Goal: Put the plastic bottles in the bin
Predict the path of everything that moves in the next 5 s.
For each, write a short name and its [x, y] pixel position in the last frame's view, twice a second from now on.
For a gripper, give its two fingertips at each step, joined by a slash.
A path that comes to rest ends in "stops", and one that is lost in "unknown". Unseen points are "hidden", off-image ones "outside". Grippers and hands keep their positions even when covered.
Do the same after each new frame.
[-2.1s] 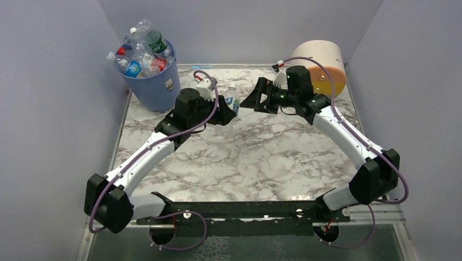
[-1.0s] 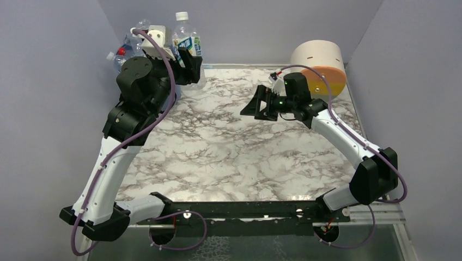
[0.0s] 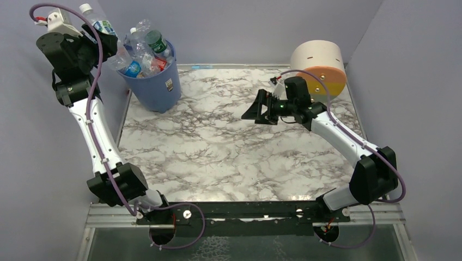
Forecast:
clear bottle with blue, green and white label: [106, 37] [115, 42] [122, 41] [130, 41] [136, 40] [138, 45] [139, 48] stops
clear bottle with dark green label: [156, 42] [156, 42] [159, 39] [162, 36] stops
plain clear bottle with white cap: [142, 51] [142, 51] [145, 49] [148, 47] stops
robot's left gripper: [103, 42]/[116, 37] [111, 47]/[122, 42] [115, 46]/[127, 42] [127, 42]/[140, 38] [130, 44]/[143, 41] [132, 50]/[145, 47] [133, 55]/[148, 51] stops
robot's right gripper: [243, 117]/[254, 121] [242, 117]/[253, 121] [241, 120]/[252, 124] [241, 120]/[251, 124] [241, 123]/[251, 128] stops

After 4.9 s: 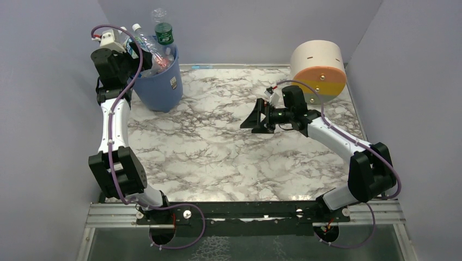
robot's left gripper: [132, 58]/[151, 53] [131, 59]/[149, 54] [126, 57]/[146, 51] [125, 56]/[145, 50] [130, 53]/[144, 48] [149, 58]/[160, 55] [153, 69]/[164, 66] [154, 69]/[164, 66] [155, 72]/[165, 69] [153, 63]/[165, 60] [147, 60]/[165, 58]

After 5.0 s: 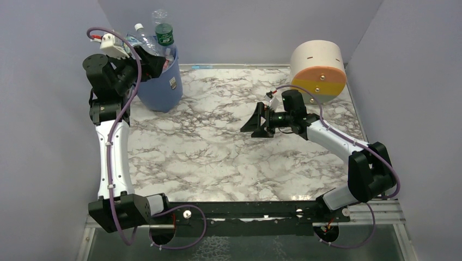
robot's left gripper: [147, 60]/[165, 58] [150, 80]/[169, 77] [162, 114]/[178, 107] [182, 130]/[197, 123] [165, 128]/[184, 121] [157, 121]/[176, 116] [155, 119]/[175, 116] [161, 120]/[181, 119] stops
robot's right gripper: [242, 130]/[251, 135] [242, 130]/[252, 134] [245, 127]/[258, 129] [256, 120]/[273, 121] [276, 111]/[293, 114] [287, 107]/[305, 111] [292, 109]/[311, 111] [296, 115]/[316, 117] [293, 119]/[313, 120] [291, 124]/[310, 122] [290, 123]/[310, 121]

